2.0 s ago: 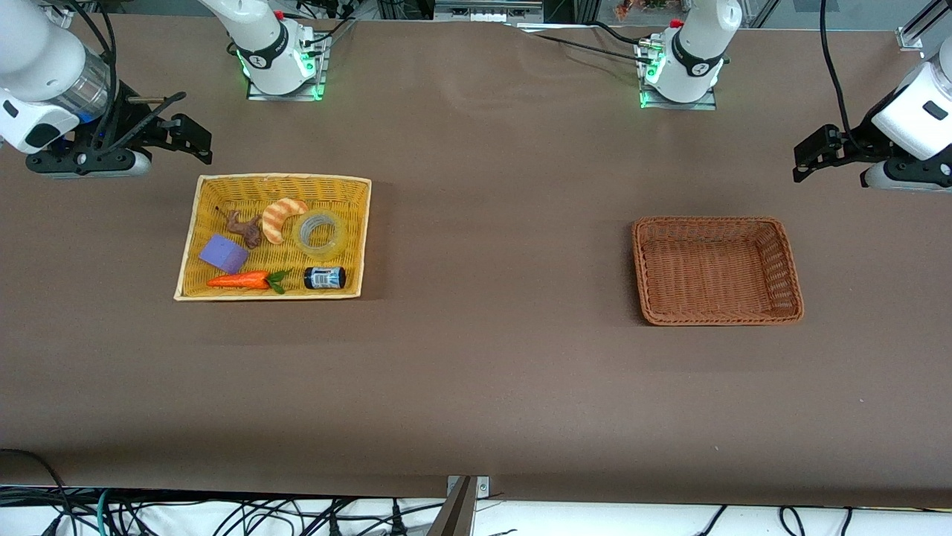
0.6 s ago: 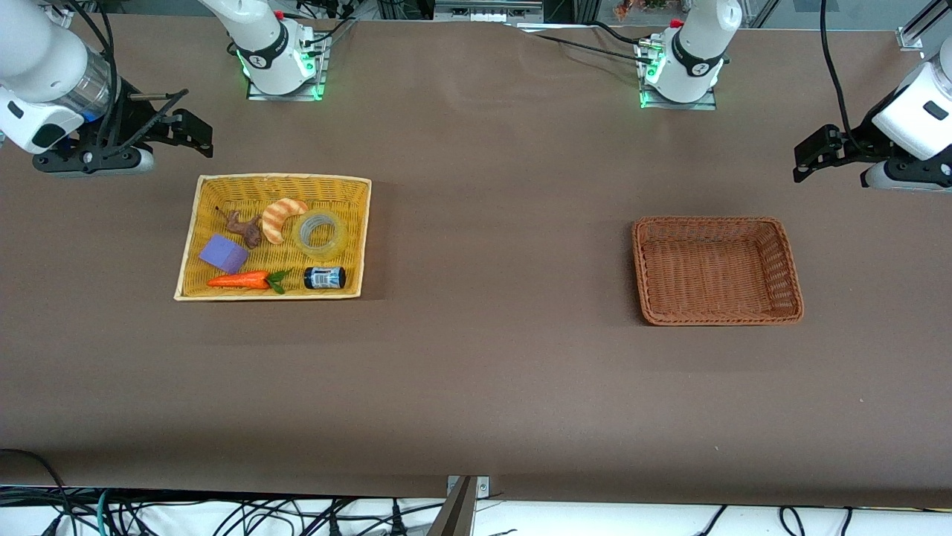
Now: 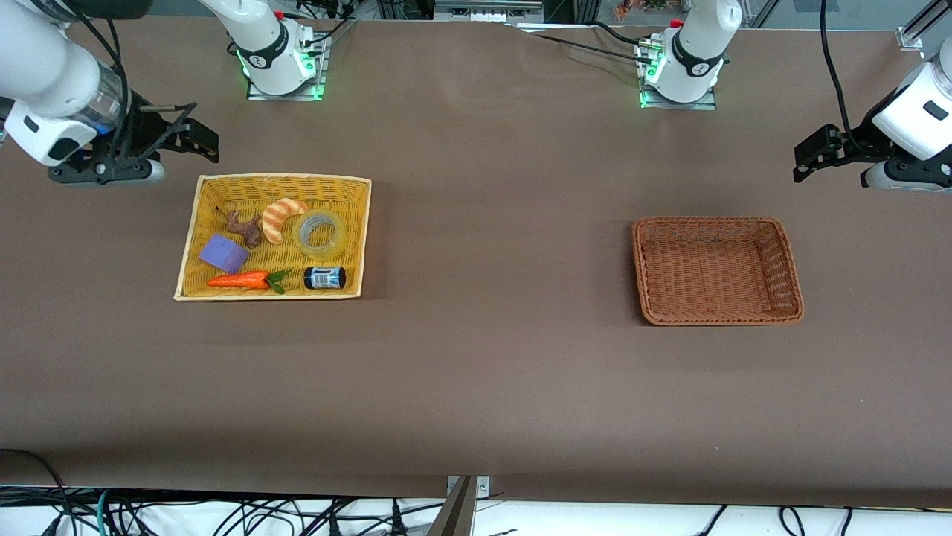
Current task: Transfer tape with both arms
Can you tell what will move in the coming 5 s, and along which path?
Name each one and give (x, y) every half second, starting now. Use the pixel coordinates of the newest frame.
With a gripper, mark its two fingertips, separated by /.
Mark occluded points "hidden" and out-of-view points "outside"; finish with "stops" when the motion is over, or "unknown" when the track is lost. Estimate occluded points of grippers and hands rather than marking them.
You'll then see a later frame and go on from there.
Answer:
yellow tape roll: (317, 232) (317, 232) (317, 232) (317, 232) (317, 232) (315, 232) (338, 227) (400, 217) (463, 207) (514, 214) (519, 221)
robot's right gripper: (159, 159)/(212, 157) (198, 202)/(245, 200) (232, 235)/(273, 233) (250, 248)/(290, 245) (271, 242)/(309, 239) (279, 237)/(311, 234) (291, 237)/(300, 236) (289, 234)/(299, 233) (415, 204)/(425, 204) (491, 209)/(500, 211) (495, 216)/(506, 218)

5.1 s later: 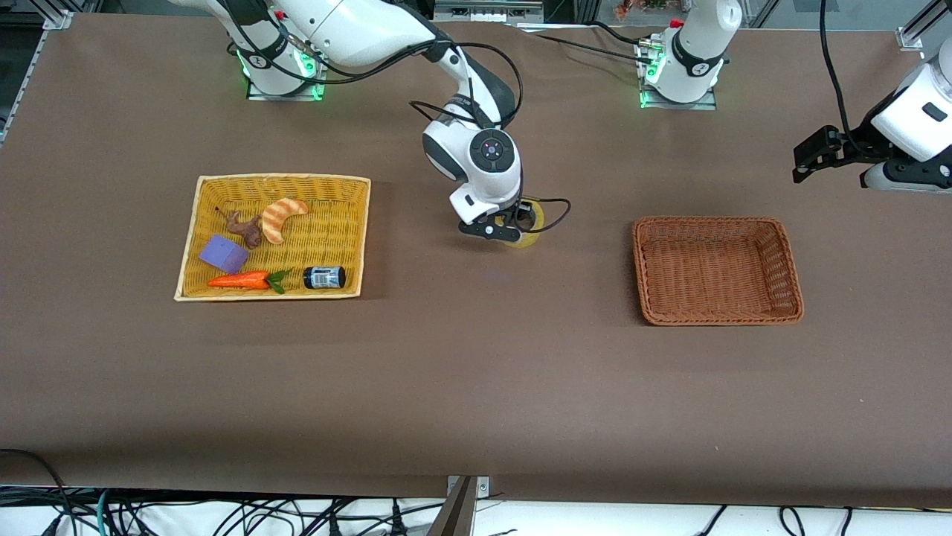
yellow tape roll: (519, 222) (519, 222) (519, 222) (519, 222) (519, 222) (519, 222) (567, 225) (636, 234) (718, 266) (713, 272) (713, 272)
robot's left gripper: (797, 177)/(859, 182) (778, 164)/(836, 171) (675, 185)/(725, 196) (558, 197)/(599, 213) (520, 202)/(553, 222) (523, 218)/(545, 232) (541, 226)/(549, 231) (670, 242)/(681, 245) (738, 275)/(747, 279) (725, 275)/(747, 286) (732, 252)/(777, 273)
robot's right gripper: (494, 216)/(510, 219) (427, 214)/(472, 223) (211, 164)/(268, 162) (159, 166)/(214, 161) stops

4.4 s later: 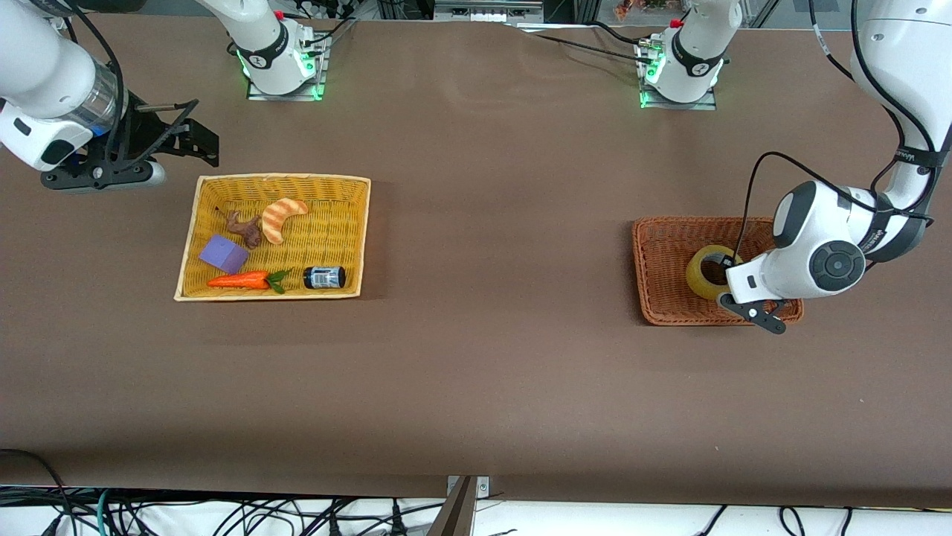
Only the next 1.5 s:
robot's left gripper: (727, 275)/(744, 285) (726, 259)/(768, 280) (783, 220)/(844, 242) (816, 202)/(876, 212)

